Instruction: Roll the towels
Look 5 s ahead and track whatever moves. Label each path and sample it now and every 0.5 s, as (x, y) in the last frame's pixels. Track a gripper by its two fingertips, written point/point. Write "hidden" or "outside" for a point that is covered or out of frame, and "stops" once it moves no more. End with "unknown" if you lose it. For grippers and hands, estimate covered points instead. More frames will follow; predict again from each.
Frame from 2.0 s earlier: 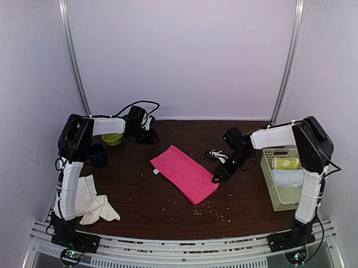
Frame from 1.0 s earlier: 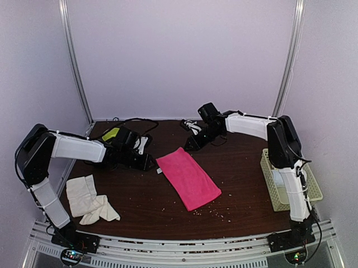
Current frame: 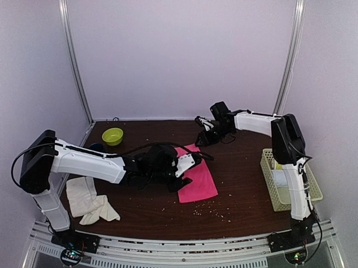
pink towel: (195, 175) (194, 174) (194, 174) (193, 173) (191, 172) (190, 172) (190, 172) (189, 172) (196, 182) (202, 176) (204, 171)
robot's left gripper: (186, 170)/(192, 182) (193, 193)/(194, 203) (193, 197)/(194, 199) (193, 190)/(193, 190) (191, 192)/(191, 192) (190, 192)/(190, 192) (189, 192)/(189, 191) (175, 180)/(180, 181) (156, 156)/(163, 164) (188, 182)/(191, 193) (193, 186)/(194, 196)
robot's right gripper: (197, 144)/(202, 143) (223, 136)/(228, 133) (228, 121)/(233, 118) (234, 158)/(235, 150) (213, 191)/(212, 180) (200, 197)/(197, 187) (196, 194)/(195, 187) (194, 190)/(194, 188) (200, 203)/(200, 202) (199, 188)/(199, 188) (199, 188)/(199, 188)

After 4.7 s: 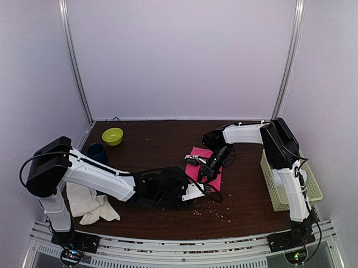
pink towel: (204, 171) (204, 171) (205, 171) (205, 172) (202, 172) (195, 173) (194, 171) (193, 170) (192, 170) (192, 171) (193, 177)
robot's left gripper: (192, 186)/(193, 197) (192, 184)/(193, 194) (194, 182)/(195, 190) (197, 188)/(197, 193) (198, 191)/(198, 196) (197, 192)/(198, 195) (196, 185)/(197, 188) (195, 183)/(196, 185) (194, 183)/(195, 184) (194, 183)/(195, 184) (158, 142)/(164, 149)
robot's right gripper: (199, 188)/(199, 188) (199, 188)/(199, 188) (200, 187)/(202, 186) (215, 158)/(218, 157) (209, 166)/(213, 163) (196, 168)/(199, 165) (224, 149)/(226, 144) (224, 186)/(222, 175) (203, 188)/(201, 176) (201, 185)/(201, 182) (202, 197)/(202, 195)

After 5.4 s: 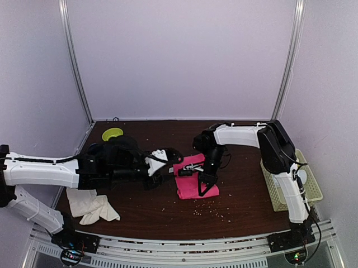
pink towel: (195, 178) (195, 178) (195, 178) (196, 178) (198, 180) (197, 179) (197, 181) (197, 183) stops
robot's left gripper: (171, 162)/(175, 175) (195, 185)/(196, 196) (194, 188)/(195, 196) (195, 193)/(195, 195) (196, 194)/(197, 196) (197, 193)/(198, 193) (198, 196)/(199, 196) (198, 196)/(198, 197) (176, 175)/(180, 178) (170, 164)/(176, 177) (194, 181)/(196, 194)
robot's right gripper: (202, 195)/(202, 194) (202, 194)/(202, 193) (202, 194)/(202, 193) (202, 194)/(202, 192) (215, 151)/(215, 147) (222, 158)/(222, 151) (211, 196)/(209, 183) (205, 198)/(203, 189) (204, 197)/(203, 193) (202, 192)/(202, 190) (202, 192)/(202, 191)

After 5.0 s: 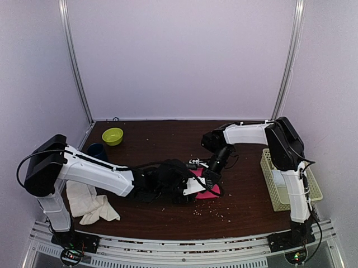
robot's left gripper: (194, 180)/(196, 193) (196, 188)/(196, 196) (196, 189)/(196, 191) (197, 184)/(198, 184) (197, 184)/(198, 184) (197, 184)/(198, 184) (172, 170)/(178, 175) (169, 163)/(173, 181) (188, 181)/(188, 196) (189, 178)/(190, 190) (194, 184)/(194, 189)
robot's right gripper: (202, 192)/(202, 191) (202, 192)/(202, 191) (211, 166)/(211, 161) (229, 147)/(229, 138) (213, 190)/(212, 177) (205, 191)/(203, 177) (200, 185)/(199, 179) (199, 189)/(198, 184) (199, 188)/(199, 185) (199, 188)/(198, 185) (205, 180)/(205, 174)

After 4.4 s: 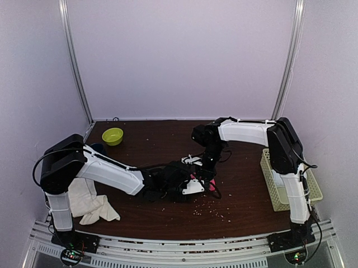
pink towel: (196, 183) (200, 182) (204, 182) (205, 182) (205, 182) (204, 183) (200, 181) (196, 179) (202, 184) (232, 166) (295, 162)
robot's left gripper: (189, 177)/(190, 191) (192, 183)/(192, 188) (199, 185)/(200, 190) (201, 185)/(202, 186) (201, 186)/(202, 186) (200, 186)/(200, 186) (191, 179)/(194, 182) (153, 157)/(160, 161) (151, 150)/(158, 155) stops
robot's right gripper: (199, 188)/(199, 185) (203, 187)/(202, 181) (220, 134)/(220, 128) (221, 173)/(219, 164) (216, 191)/(214, 176) (209, 191)/(206, 177) (204, 191)/(201, 178) (199, 188)/(197, 178) (205, 188)/(204, 182) (239, 167)/(239, 160) (299, 165)/(300, 159)

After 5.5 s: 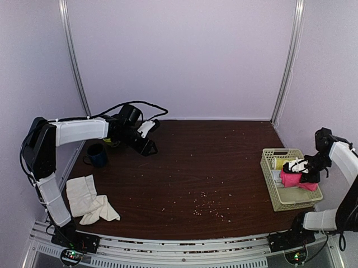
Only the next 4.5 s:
pink towel: (298, 180) (295, 186) (293, 190) (292, 186) (292, 183) (291, 181) stops
pale green plastic basket: (290, 180) (290, 180) (290, 180) (290, 177) (289, 174) (289, 172) stops
yellow patterned rolled towel: (285, 164) (285, 164) (285, 163) (285, 160) (286, 157) (286, 155) stops
light blue rolled towel: (289, 178) (289, 178) (289, 178) (288, 174) (288, 170) (287, 167) stops
robot's right gripper: (300, 181)/(300, 174) (299, 188)/(298, 182) (295, 191)/(294, 185) (291, 178)/(291, 172) (292, 182)/(292, 170) (297, 189)/(295, 173) (298, 185)/(297, 166) (294, 181)/(296, 161) (294, 183)/(296, 163) (298, 180)/(298, 158)

